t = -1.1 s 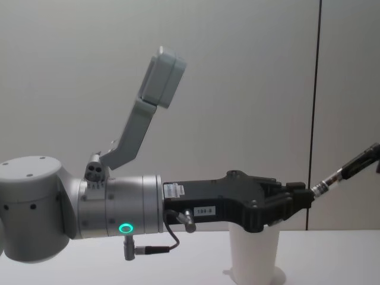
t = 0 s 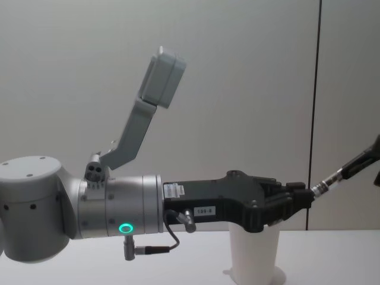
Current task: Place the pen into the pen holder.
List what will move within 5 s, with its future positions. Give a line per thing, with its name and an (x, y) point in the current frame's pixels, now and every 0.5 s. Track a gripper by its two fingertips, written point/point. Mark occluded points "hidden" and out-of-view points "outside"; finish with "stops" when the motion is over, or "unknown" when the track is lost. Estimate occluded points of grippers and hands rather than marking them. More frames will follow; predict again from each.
black and clear pen: (326, 185) (326, 185) (326, 185) (326, 185) (326, 183) (326, 180) (328, 176) (330, 175) (339, 172) (343, 161) (327, 146)
left gripper: (313, 198)/(305, 189) (313, 198)/(305, 189) (313, 198)/(305, 189) (313, 198)/(305, 189) (313, 198)/(305, 189) (314, 198)/(305, 188) (317, 203)/(303, 187) (326, 210)/(298, 182) (328, 214)/(294, 180) stops
right gripper: (375, 143)/(376, 179) (360, 145)/(366, 176) (344, 149)/(353, 179) (332, 151)/(343, 175) (335, 149)/(339, 165) (341, 145)/(343, 160) (343, 140)/(345, 154) (343, 139)/(346, 153) (350, 138)/(353, 150) (349, 129)/(353, 139) (329, 119)/(333, 124)

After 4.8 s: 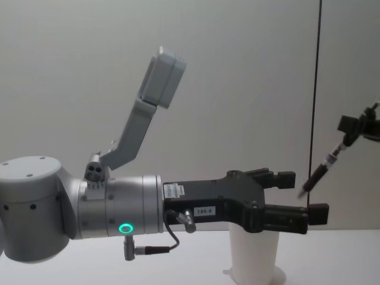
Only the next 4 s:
black and clear pen: (337, 152) (312, 138) (296, 132) (290, 136) (287, 148) (285, 163) (282, 179) hidden hidden
right gripper: (340, 123)/(344, 130) (312, 112)/(316, 115) (296, 106)/(299, 107) (289, 112)/(292, 111) (284, 126)/(287, 125) (279, 143)/(283, 141) (273, 154)/(282, 152) (266, 152)/(285, 150) (261, 150)/(287, 148)

